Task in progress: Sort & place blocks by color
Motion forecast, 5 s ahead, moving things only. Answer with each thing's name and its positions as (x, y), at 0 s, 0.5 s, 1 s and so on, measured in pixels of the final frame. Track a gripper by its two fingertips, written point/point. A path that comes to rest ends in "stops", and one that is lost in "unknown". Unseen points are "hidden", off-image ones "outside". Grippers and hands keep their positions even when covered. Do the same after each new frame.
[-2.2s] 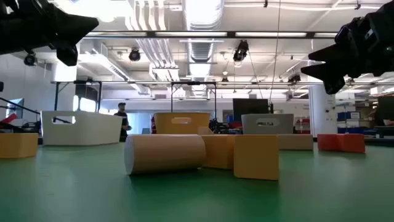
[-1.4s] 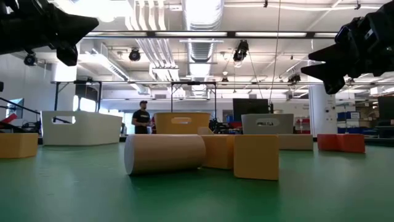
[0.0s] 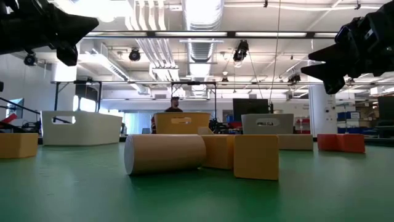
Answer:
robot's left gripper: (98, 27)/(98, 27) (98, 27)/(98, 27) (98, 27)/(98, 27) (98, 26)/(98, 26) (94, 12)/(94, 12) (91, 2)/(91, 2) (105, 28)/(105, 28) (107, 34)/(107, 34) (106, 33)/(106, 33) stops
robot's right gripper: (309, 71)/(303, 81) (309, 71)/(303, 81) (309, 70)/(303, 81) (309, 72)/(302, 79) (302, 66)/(300, 78) (298, 72)/(300, 82) (293, 46)/(293, 51) (280, 37)/(280, 37) (267, 60)/(267, 60) (294, 92)/(294, 92) (294, 110)/(292, 111)

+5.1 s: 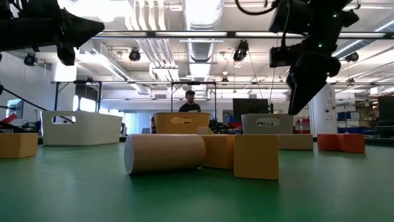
tan wooden block: (294, 142) (294, 142) (293, 141) (267, 120) (210, 86) hidden hidden hidden hidden hidden hidden
robot's left gripper: (105, 30)/(105, 30) (105, 31)/(105, 31) (105, 30)/(105, 30) (105, 31)/(105, 31) (105, 31)/(105, 31) (105, 31)/(105, 31) (105, 31)/(105, 31) (106, 33)/(106, 33) (113, 46)/(113, 46) (130, 57)/(130, 57) (101, 87)/(101, 87)
robot's right gripper: (292, 114)/(290, 115) (284, 134)/(280, 131) (286, 145)/(283, 142) (269, 125)/(268, 125) (193, 66)/(194, 67) (177, 96)/(180, 96) (179, 115)/(184, 114) (179, 97)/(183, 96) (191, 76)/(193, 76) (211, 41)/(211, 42) (222, 35)/(222, 35)

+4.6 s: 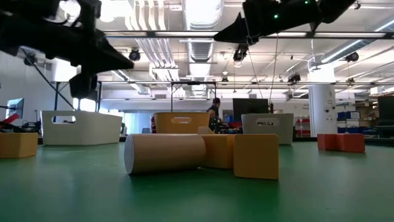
yellow-orange block: (17, 145) (17, 145) (17, 145) (17, 145) (17, 145) (17, 145) (19, 144) (68, 111) (97, 97) hidden hidden
robot's left gripper: (132, 65)/(132, 65) (89, 82)/(89, 82) outside (33, 115)/(15, 109) (32, 127)/(8, 125) (37, 137)/(14, 137) (29, 143)/(16, 144) (86, 102)/(76, 101) (107, 91)/(106, 93) (90, 121)/(92, 123) (87, 124)/(91, 128)
robot's right gripper: (215, 38)/(216, 38) (222, 34)/(223, 35) (223, 35)/(223, 36) (223, 38)/(224, 39) (224, 41)/(224, 42) stops

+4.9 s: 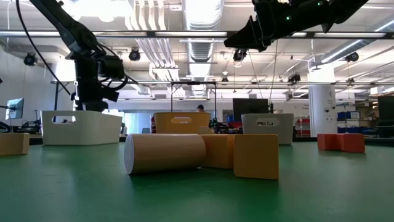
red block: hidden hidden hidden hidden hidden hidden hidden hidden hidden (235, 131) (245, 103)
robot's left gripper: (87, 125)/(90, 129) (99, 107)/(103, 110) (139, 40)/(144, 37) (140, 23)/(144, 20) stops
robot's right gripper: (225, 43)/(225, 44) (226, 48)/(226, 49) (222, 39)/(223, 42) (230, 75)/(233, 78) (284, 112)/(287, 112) (270, 109)/(277, 110) (221, 99)/(242, 108) (212, 118)/(233, 124) (216, 136)/(234, 137) (224, 137)/(232, 137) (237, 88)/(244, 89)

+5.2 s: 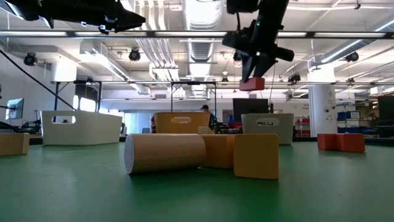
yellow triangular block: (209, 141) (209, 141) (209, 141) (209, 141) (209, 141) (209, 141) (209, 141) (209, 141) (209, 141) (208, 127) (177, 77)
robot's left gripper: (140, 22)/(143, 19) (140, 22)/(143, 19) (140, 23)/(143, 20) (144, 29)/(147, 27) (148, 38)/(151, 36) (148, 39)/(152, 37) (148, 40)/(152, 37) (148, 45)/(152, 39) (149, 44)/(152, 37) (151, 42)/(153, 34) (149, 43)/(148, 33)
robot's right gripper: (247, 83)/(253, 83) (260, 113)/(265, 112) (257, 128)/(266, 127) (247, 100)/(254, 101) (235, 80)/(241, 82) (230, 80)/(238, 85) (227, 112)/(223, 113) (212, 131)/(203, 131) (208, 140)/(199, 140) (205, 132)/(200, 133) (173, 63)/(172, 68)

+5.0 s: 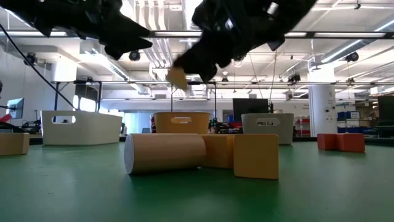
yellow triangular block: (177, 77) (169, 36) (167, 31) (167, 32) (167, 33) hidden hidden hidden hidden hidden hidden
robot's left gripper: (149, 43)/(148, 33) (152, 44)/(148, 32) (165, 42)/(162, 28) (175, 42)/(173, 30) (174, 53)/(174, 46) (124, 99)/(129, 97) (69, 111)/(76, 113) (65, 117)/(75, 122) (92, 100)/(102, 101) (140, 55)/(146, 51) (149, 51)/(154, 45)
robot's right gripper: (173, 63)/(172, 68) (170, 29)/(172, 36) (168, 23)/(170, 30) (168, 23)/(170, 30) (168, 21)/(171, 36) (185, 42)/(193, 53) (185, 49)/(193, 60) (190, 55)/(199, 68) (242, 87)/(255, 98) (307, 115)/(323, 117) (328, 118)/(327, 118)

